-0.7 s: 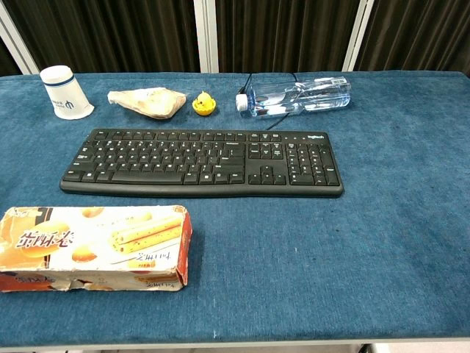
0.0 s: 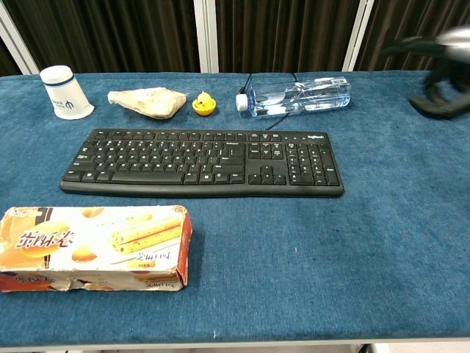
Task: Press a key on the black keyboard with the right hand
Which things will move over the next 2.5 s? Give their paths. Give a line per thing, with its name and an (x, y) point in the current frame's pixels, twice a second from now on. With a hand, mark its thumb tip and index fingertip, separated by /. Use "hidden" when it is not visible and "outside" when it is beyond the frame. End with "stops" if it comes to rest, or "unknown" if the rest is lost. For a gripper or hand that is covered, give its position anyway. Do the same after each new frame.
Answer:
black and silver robot hand: (411, 100)/(383, 51) (296, 113)/(273, 92) (239, 138)/(225, 122) (232, 146)/(218, 131) (231, 143)/(216, 126) (328, 80)/(307, 19)

